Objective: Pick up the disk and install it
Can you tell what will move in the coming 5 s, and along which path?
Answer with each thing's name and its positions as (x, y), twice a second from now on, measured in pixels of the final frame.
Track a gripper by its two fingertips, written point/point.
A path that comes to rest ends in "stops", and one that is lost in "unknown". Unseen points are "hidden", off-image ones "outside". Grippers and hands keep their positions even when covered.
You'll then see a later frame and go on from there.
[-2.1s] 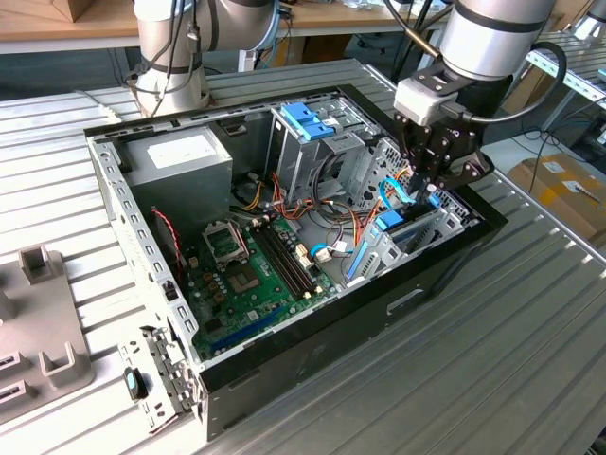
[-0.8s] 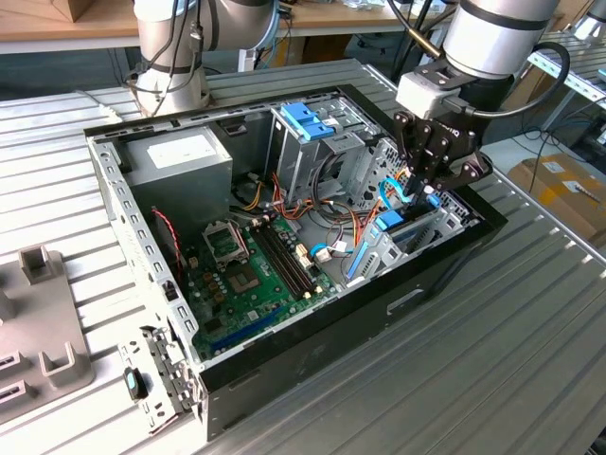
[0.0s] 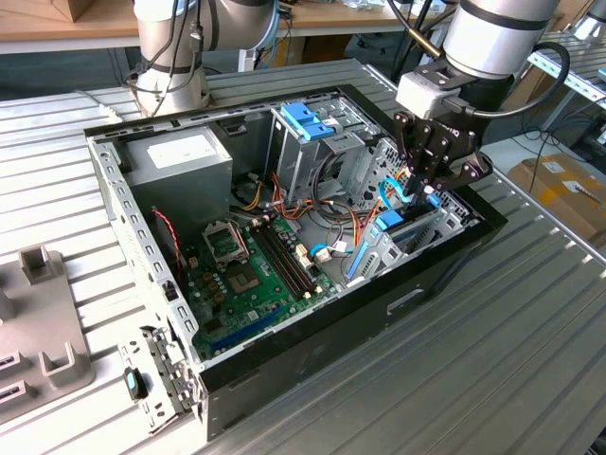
gripper: (415, 191)/(423, 198) (415, 191)/(423, 198) (415, 191)/(423, 197) (414, 190)/(423, 195) (414, 188)/(423, 194) (417, 185)/(426, 190) (423, 183)/(432, 187) (430, 178)/(439, 182) (432, 170)/(441, 175) (438, 166)/(447, 171) (445, 163)/(454, 168)

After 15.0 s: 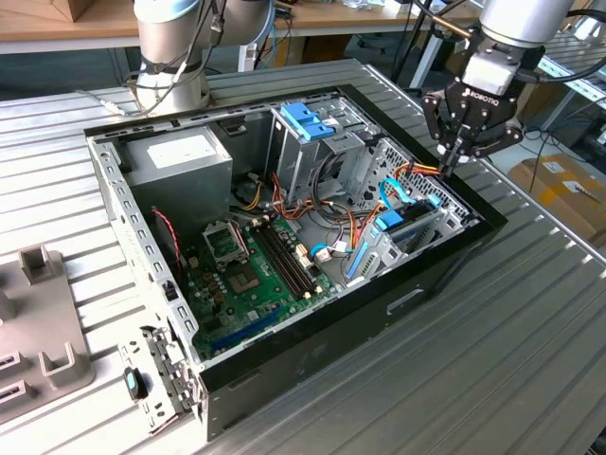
black SATA power cable connector: (444, 173) (444, 173) (442, 175) (439, 176) (439, 176) (436, 178) (431, 180) (427, 183) (424, 183) stops
gripper: (446, 166)/(450, 168) (446, 166)/(450, 168) (443, 168)/(447, 170) (441, 168)/(445, 170) (441, 169)/(445, 171) (438, 170)/(442, 172) (435, 172)/(439, 174) (431, 174)/(435, 176) (428, 176)/(432, 178) (426, 175)/(430, 178) (421, 172)/(425, 174)

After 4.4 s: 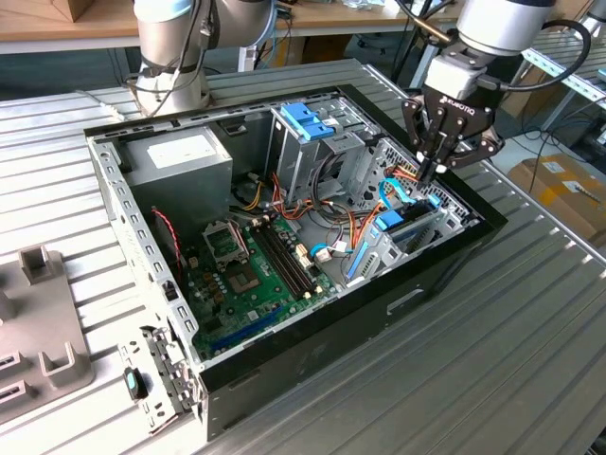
black SATA power cable connector: (422, 184) (421, 185) (419, 186) (417, 187) (419, 189) (420, 191) (420, 191) (420, 192) stops
gripper: (427, 176)/(431, 178) (422, 172)/(426, 175) (421, 173)/(425, 175) (422, 176)/(425, 178) (426, 180)/(429, 183) (427, 181)/(431, 184) (428, 182)/(431, 184) (426, 183)/(429, 186) (426, 183)/(429, 186) stops

